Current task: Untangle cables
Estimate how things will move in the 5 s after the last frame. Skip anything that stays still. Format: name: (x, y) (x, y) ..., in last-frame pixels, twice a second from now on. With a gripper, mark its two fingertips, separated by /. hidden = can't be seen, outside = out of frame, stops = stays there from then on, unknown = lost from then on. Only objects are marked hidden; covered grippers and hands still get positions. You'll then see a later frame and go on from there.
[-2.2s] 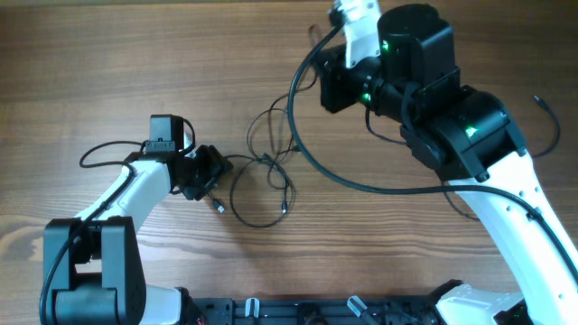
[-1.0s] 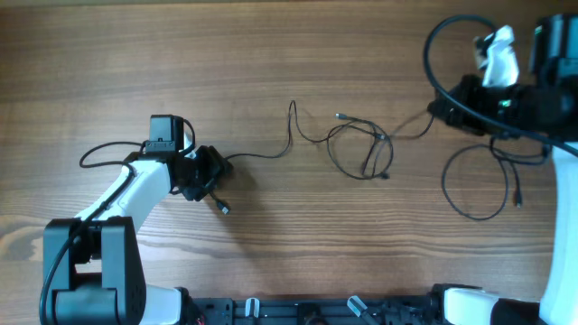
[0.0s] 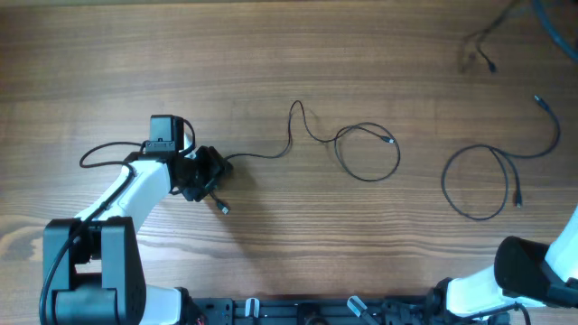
black cable with silver plugs: (320, 150) (320, 150) (320, 150) (320, 150) (314, 146) (305, 139) (296, 132) (283, 128) (272, 130) stops
thin black cable: (495, 31) (510, 80) (517, 99) stops
robot's left gripper: (215, 185)/(231, 168) (215, 185)/(231, 168) (215, 185)/(231, 168) (215, 185)/(231, 168) (215, 185)/(231, 168) (215, 186)/(231, 169) (226, 177)/(237, 167) (214, 165)/(235, 151) (195, 182)/(216, 166) stops
robot's right gripper: outside outside (506, 59)/(548, 89) (348, 122)/(383, 124) (331, 151)/(335, 151) (292, 118)/(292, 118) (329, 113)/(329, 113) (322, 84)/(322, 84) (262, 101)/(269, 98) (253, 107)/(271, 96) (269, 100)/(289, 92)

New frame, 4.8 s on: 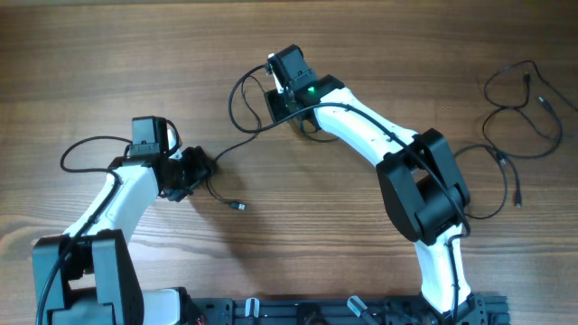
black cable with silver plugs: (271, 130) (271, 130) (274, 130) (284, 143) (437, 121) (528, 108) stops
robot's left gripper: (195, 183)/(216, 167) (195, 183)/(216, 167) (195, 185)/(216, 169) (195, 185)/(216, 169) (194, 186)/(216, 169) (194, 186)/(216, 169) (215, 143)/(242, 132) (186, 194)/(230, 183) (174, 193)/(219, 185) stops
robot's right gripper: (272, 104)/(292, 96) (269, 103)/(289, 96) (271, 104)/(291, 100) (286, 131)/(286, 131) (401, 30)/(402, 30) (533, 59)/(571, 90) (411, 76)/(452, 88) (371, 157)/(414, 160) (406, 163)/(456, 165) (391, 164)/(437, 167) (428, 144)/(490, 132)

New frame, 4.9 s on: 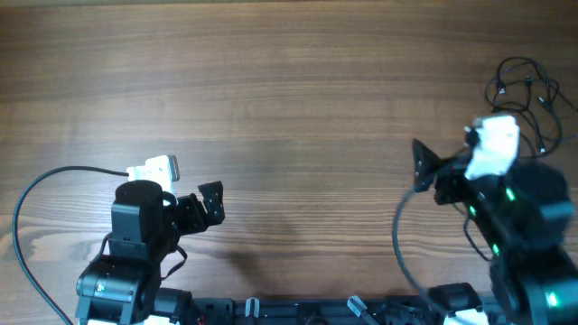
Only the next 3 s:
robot's left gripper: (175, 194)/(219, 185) (175, 194)/(219, 185) (175, 194)/(219, 186) (175, 194)/(219, 186) (175, 194)/(219, 186) (172, 170)/(215, 172) (180, 169)/(227, 182)
robot's right gripper: (416, 141)/(472, 133) (420, 161)/(479, 149) (406, 168)/(457, 159) (401, 171)/(451, 161) stops

